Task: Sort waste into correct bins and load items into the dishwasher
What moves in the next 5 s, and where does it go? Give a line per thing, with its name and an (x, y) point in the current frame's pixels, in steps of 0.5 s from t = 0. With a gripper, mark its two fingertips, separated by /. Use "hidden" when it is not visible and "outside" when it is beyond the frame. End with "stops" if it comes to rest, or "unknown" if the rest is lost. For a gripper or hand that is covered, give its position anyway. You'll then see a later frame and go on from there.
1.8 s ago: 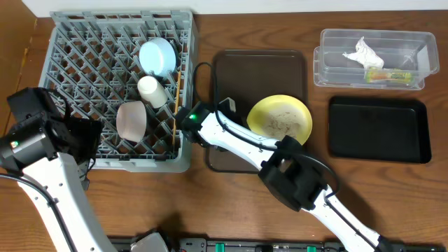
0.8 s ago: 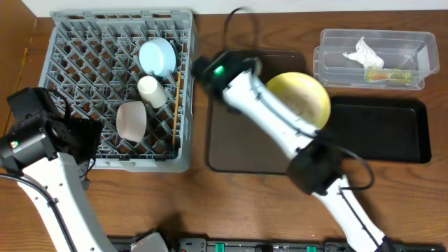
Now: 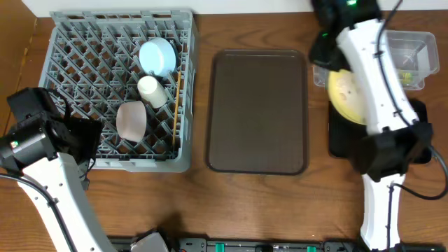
yellow plate: (359, 94) (377, 110) (382, 116) (373, 113) (371, 115) (373, 112) (376, 109) (379, 106) (391, 105) (395, 109) (346, 73)
rice grains: (361, 95) (383, 113) (393, 125) (387, 126) (385, 125) (383, 125) (381, 126) stops
robot's right gripper: (336, 67)/(336, 67) (369, 89)/(369, 89) (369, 87)/(369, 87) (365, 77)/(365, 77) (368, 78)/(368, 78) (379, 86)/(379, 86) (382, 78)/(382, 78) (387, 74)/(387, 74) (401, 74)/(401, 74) (406, 77)/(406, 77) (379, 56)/(379, 56)

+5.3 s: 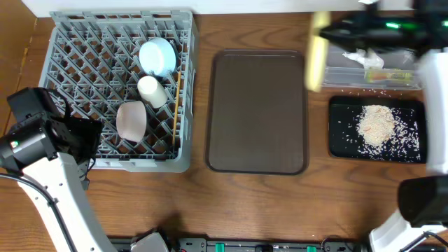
yellow plate: (317, 51) (210, 47) (168, 61) (170, 72) stops
robot's right gripper: (306, 31)/(306, 31) (187, 32)/(187, 32) (164, 62)/(164, 62) (166, 63)/(186, 69) (259, 53)/(301, 55) (306, 114)/(353, 111) (310, 118)/(358, 114) (311, 136)/(356, 128) (294, 135)/(332, 124) (308, 140)/(344, 130) (321, 141)/(356, 131)

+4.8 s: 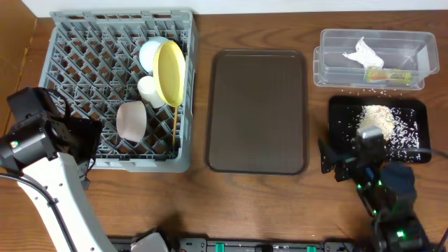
robot's left gripper: (81, 169)/(93, 130) (81, 169)/(93, 130) (81, 169)/(93, 130) (81, 169)/(93, 130) (81, 169)/(93, 130) (81, 169)/(93, 130) (81, 169)/(93, 130) (91, 170)/(107, 132) (132, 145)/(157, 124) (138, 139)/(166, 128) (153, 143)/(186, 144)
robot's right gripper: (320, 139)/(355, 130) (333, 139)/(370, 132) (361, 141)/(401, 143) (366, 142)/(409, 144) stops

